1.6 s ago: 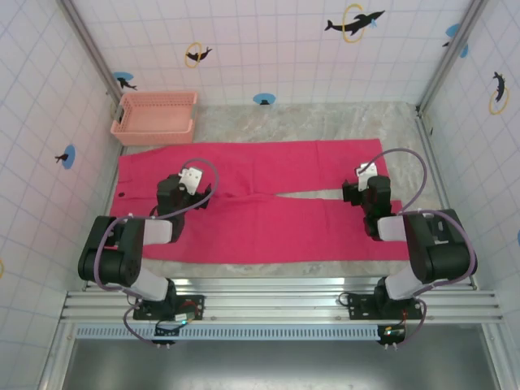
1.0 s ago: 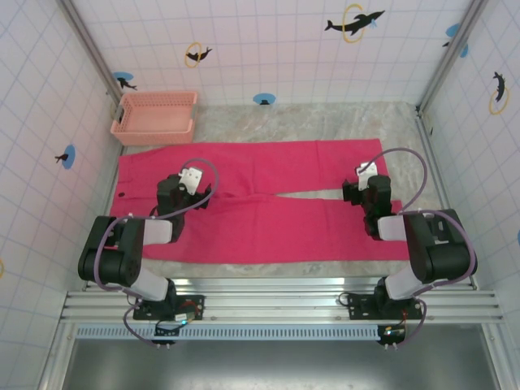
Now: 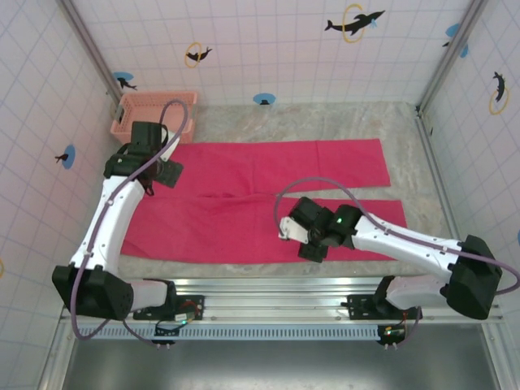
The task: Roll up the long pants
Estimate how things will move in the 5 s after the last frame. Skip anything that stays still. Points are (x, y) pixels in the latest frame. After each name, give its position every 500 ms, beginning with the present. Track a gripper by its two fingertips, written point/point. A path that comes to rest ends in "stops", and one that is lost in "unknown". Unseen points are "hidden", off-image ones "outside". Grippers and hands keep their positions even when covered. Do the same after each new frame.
pink long pants: (258, 202) (258, 201) (258, 199) (257, 197) (255, 193) (253, 189) (251, 186) (248, 182) (250, 177) (253, 172) (255, 169)
robot's left gripper: (142, 156)/(172, 171) (135, 159)/(166, 173) (136, 163)/(166, 179) (178, 187)/(199, 211) (199, 202)/(215, 228) (207, 214)/(220, 233) (204, 221)/(204, 221) (197, 167)/(197, 168) (198, 145)/(198, 145) (178, 146)/(194, 159) (176, 133)/(197, 147)
robot's right gripper: (304, 251)/(309, 227) (295, 266)/(298, 247) (295, 256)/(295, 255) (290, 221)/(291, 220) (290, 204)/(290, 204) (291, 191)/(291, 191) (294, 186)/(294, 186) (293, 163)/(293, 162) (287, 140)/(287, 140) (294, 130)/(308, 127) (285, 168)/(299, 158)

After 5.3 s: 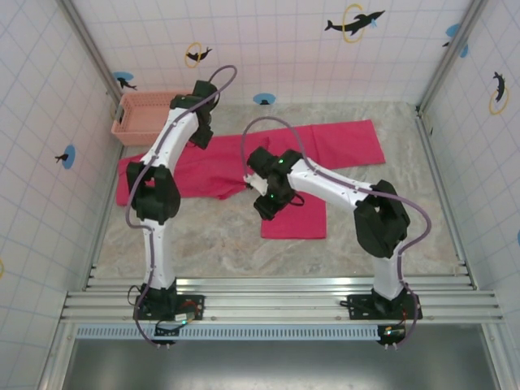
pink long pants: (255, 169) (255, 169) (253, 165) (253, 160) (259, 159) (261, 158) (261, 158) (261, 159) (262, 160) (264, 161) (281, 165)
robot's left gripper: (173, 128)/(197, 142) (162, 162)/(187, 174) (159, 166)/(184, 177) (153, 167)/(179, 177) (148, 166)/(174, 177) (141, 173)/(167, 182) (158, 161)/(184, 171) (175, 163)/(200, 170) (189, 160)/(214, 166) (249, 170)/(274, 168) (258, 174)/(282, 168)
robot's right gripper: (264, 216)/(277, 204) (261, 237)/(271, 227) (297, 198)/(298, 197) (364, 129)/(365, 128) (384, 115)/(386, 115) (370, 111)/(392, 109) (402, 140)/(425, 145) (382, 152)/(401, 159) (379, 149)/(380, 149) (392, 151)/(394, 152) (419, 149)/(422, 150)

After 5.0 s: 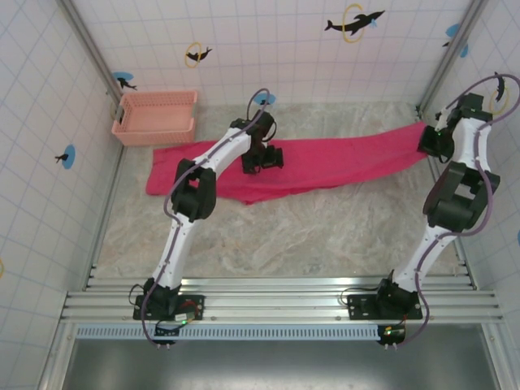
pink long pants: (280, 165) (284, 173) (276, 172) (258, 173) (246, 176) (242, 180) stops
robot's left gripper: (257, 173)/(281, 168) (280, 187)/(304, 180) (286, 164)/(306, 150) (143, 160)/(163, 138) (143, 191)/(164, 172) (145, 192)/(166, 172) (143, 189)/(166, 172) (145, 197)/(168, 179) (152, 204)/(177, 188) (155, 207)/(180, 191) (154, 207)/(180, 191)
robot's right gripper: (419, 149)/(421, 150) (417, 132)/(419, 133) (357, 114)/(360, 115) (274, 113)/(276, 112) (211, 144)/(213, 144) (181, 177)/(193, 176) (251, 119)/(264, 123) (211, 163)/(224, 162) (213, 169)/(225, 170) (192, 160)/(202, 166) (177, 153)/(186, 159)

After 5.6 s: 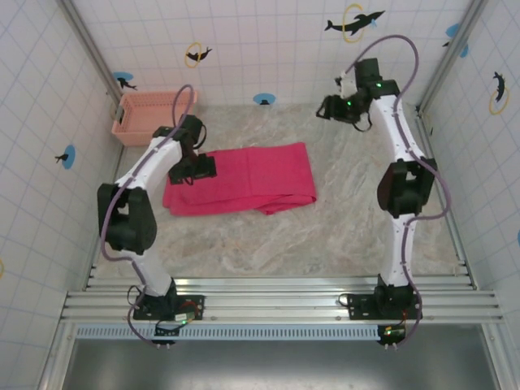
pink long pants: (242, 180) (243, 180) (251, 177) (264, 172) (271, 170) (278, 169) (279, 168) (279, 168) (275, 167) (269, 178) (269, 178)
robot's left gripper: (183, 182)/(210, 176) (198, 193)/(224, 187) (214, 195)/(240, 190) (242, 166)/(265, 156) (276, 139)/(289, 121) (255, 138)/(267, 120) (256, 137)/(264, 117) (242, 134)/(256, 115) (224, 193)/(244, 180) (205, 187)/(229, 181) (200, 195)/(224, 189)
robot's right gripper: (314, 114)/(330, 118) (299, 180)/(314, 181) (305, 179)/(306, 179) (316, 204)/(318, 204) (281, 221)/(293, 222) (283, 199)/(299, 197) (316, 220)/(324, 199) (304, 223)/(308, 203) (291, 222)/(291, 216) (264, 231)/(265, 228) (292, 249)/(293, 236)

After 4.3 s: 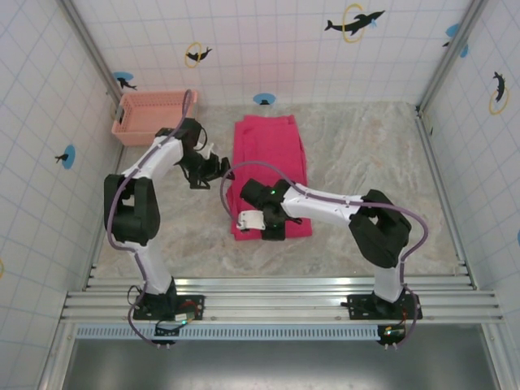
robot's left gripper: (211, 187)/(234, 179) (201, 196)/(225, 191) (200, 184)/(225, 178) (202, 182)/(226, 176) (205, 183)/(228, 176) (205, 184)/(228, 179) (201, 186)/(225, 183) (202, 186)/(226, 186) (216, 202)/(237, 210) (215, 188)/(230, 210) (234, 196)/(234, 197)
robot's right gripper: (271, 235)/(271, 231) (285, 247)/(285, 235) (291, 243)/(292, 228) (290, 233)/(291, 217) (285, 233)/(287, 214) (280, 226)/(281, 224) (263, 241)/(263, 240) (268, 217)/(268, 217) (262, 216)/(263, 216) (260, 214)/(260, 214) (265, 207)/(266, 208)

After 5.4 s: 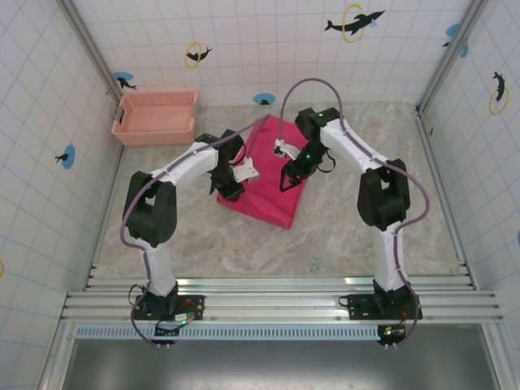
robot's left gripper: (234, 200)/(235, 201) (235, 198)/(236, 199) (236, 199)/(236, 200) (235, 199)/(236, 200) (234, 200)/(235, 201) (231, 197)/(239, 203) (213, 165)/(231, 180) (210, 164)/(229, 179) (222, 179)/(227, 182) (240, 190)/(246, 192) (255, 186)/(259, 187)
robot's right gripper: (281, 191)/(290, 184) (294, 226)/(299, 196) (279, 237)/(280, 208) (274, 240)/(272, 214) (266, 216)/(265, 198) (266, 217)/(265, 208) (260, 222)/(261, 215) (273, 221)/(275, 210) (261, 205)/(265, 196) (262, 204)/(267, 197) (271, 199)/(278, 194)

